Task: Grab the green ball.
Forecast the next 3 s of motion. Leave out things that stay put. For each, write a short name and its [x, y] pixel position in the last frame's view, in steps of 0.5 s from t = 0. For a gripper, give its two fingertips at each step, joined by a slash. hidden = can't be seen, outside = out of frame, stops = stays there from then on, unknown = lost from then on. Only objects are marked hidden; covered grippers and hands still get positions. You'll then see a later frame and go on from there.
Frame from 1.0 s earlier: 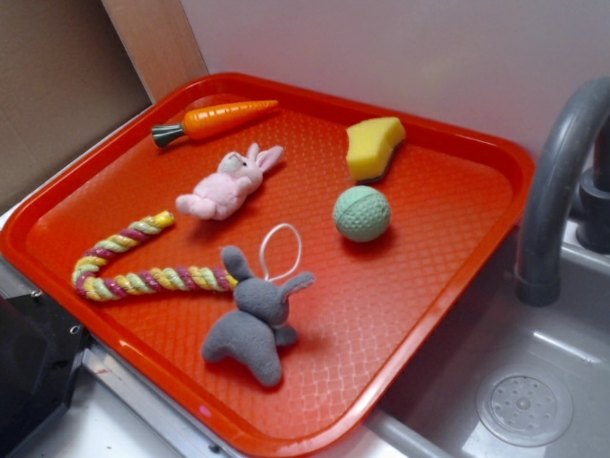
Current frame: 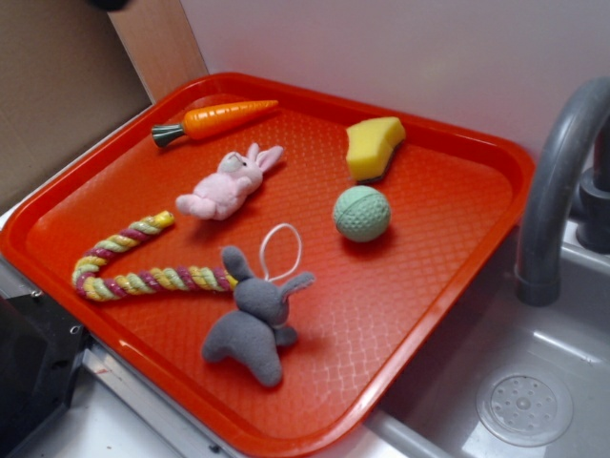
green ball: [362, 214] [362, 214] [362, 214] [362, 216] [361, 226] [322, 185] [193, 41]
yellow sponge: [374, 149] [374, 149] [374, 149] hidden [369, 131] hidden [370, 129]
black robot gripper: outside [333, 156]/[323, 76] [372, 221]/[366, 136] [360, 253]/[360, 168] [360, 276]/[360, 198] [335, 221]/[320, 162] [232, 61]/[192, 31]

